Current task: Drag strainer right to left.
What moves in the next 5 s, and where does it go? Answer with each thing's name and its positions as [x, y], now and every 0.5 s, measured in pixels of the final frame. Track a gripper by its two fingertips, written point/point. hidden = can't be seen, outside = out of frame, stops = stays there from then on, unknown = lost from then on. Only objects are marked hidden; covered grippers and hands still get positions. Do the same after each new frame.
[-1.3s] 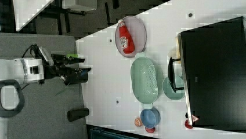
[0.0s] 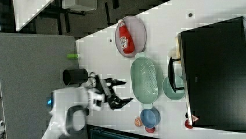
green oval strainer: [145, 81] [145, 81] [144, 81] [140, 81] [136, 81] [131, 82] [124, 83] [118, 82] [113, 81] [108, 81] [104, 82]
robot gripper: [126, 83]/[134, 98] [137, 78]/[142, 94] [146, 75]/[149, 89] [140, 75]/[144, 89] [134, 76]/[138, 90] [130, 77]/[132, 91] [124, 78]/[125, 91] [118, 77]/[119, 89] [112, 75]/[113, 88] [108, 76]/[109, 88] [104, 76]/[105, 88]

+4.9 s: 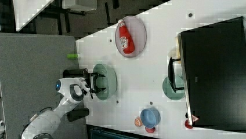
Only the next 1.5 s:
robot gripper: [106, 76]/[106, 88] [100, 76]/[101, 88] [94, 76]/[96, 88] [88, 76]/[91, 88]

